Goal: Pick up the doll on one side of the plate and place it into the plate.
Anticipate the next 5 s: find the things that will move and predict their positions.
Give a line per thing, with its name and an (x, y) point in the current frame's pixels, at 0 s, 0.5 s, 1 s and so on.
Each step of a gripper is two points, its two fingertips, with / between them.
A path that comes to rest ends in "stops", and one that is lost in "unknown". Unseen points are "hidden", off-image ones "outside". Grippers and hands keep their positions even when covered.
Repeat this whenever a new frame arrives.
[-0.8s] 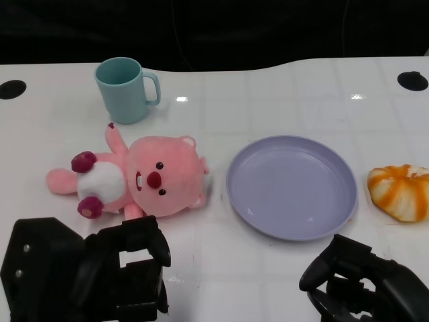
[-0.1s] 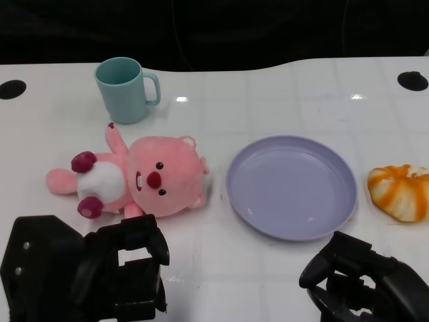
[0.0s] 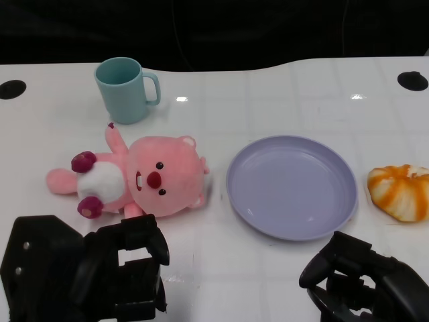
left gripper: (161, 268)/(166, 264) (162, 254)/(176, 251) (160, 233)/(174, 215) (154, 215)/(163, 151) (125, 203)/(141, 123) (111, 201)/(127, 131) (111, 208)/(131, 146) (114, 205)/(126, 151) (112, 203)/(122, 158) (110, 203)/(119, 164) (111, 201)/(118, 160)
right gripper: (309, 290)/(301, 285) (308, 290)/(301, 286) (304, 292)/(296, 288) (302, 292)/(295, 287) (304, 292)/(296, 287) (305, 295)/(298, 291) (306, 296)/(298, 292) (306, 299)/(299, 295) (306, 300)/(299, 296) (307, 301)/(300, 297) (310, 297)/(303, 293)

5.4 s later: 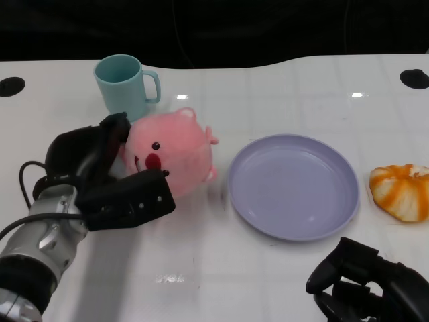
pink plush doll: (137, 160) (188, 145) (260, 139) (289, 150) (287, 166) (284, 171) stops
left gripper: (118, 191)/(121, 148) (166, 177)/(169, 129) (232, 166)/(242, 118) (259, 175)/(272, 128) (261, 184)/(281, 127) (256, 185)/(281, 110) (251, 180)/(265, 95) (235, 184)/(249, 117) (190, 209)/(208, 200) (173, 258)/(184, 257) (173, 273)/(178, 269)
right gripper: (315, 295)/(308, 291) (317, 294)/(310, 290) (314, 297)/(307, 292) (311, 298)/(304, 294) (310, 299)/(303, 295) (312, 296)/(305, 292) (312, 296)/(306, 292) (312, 297)/(305, 294) (311, 302)/(304, 298) (308, 302)/(302, 298) (310, 298)/(304, 293)

